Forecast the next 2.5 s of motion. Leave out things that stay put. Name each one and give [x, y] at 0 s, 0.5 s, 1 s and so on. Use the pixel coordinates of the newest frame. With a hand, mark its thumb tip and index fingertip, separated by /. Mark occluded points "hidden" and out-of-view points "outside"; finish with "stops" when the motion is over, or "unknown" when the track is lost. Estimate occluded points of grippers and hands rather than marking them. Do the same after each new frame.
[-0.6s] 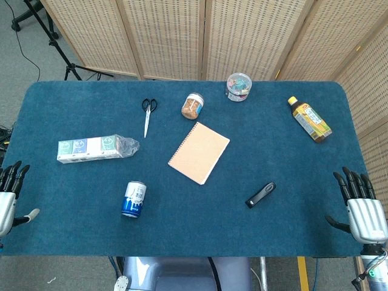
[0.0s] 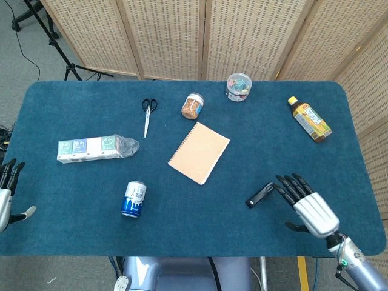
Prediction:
black stapler: [261, 195] [261, 195] [258, 192] [242, 178] [213, 155] [206, 151]
right hand: [286, 224]/[273, 185] [267, 216]/[239, 188] [252, 199]/[241, 182] [239, 186]/[232, 177] [207, 161]/[201, 150] [197, 156]/[193, 145]

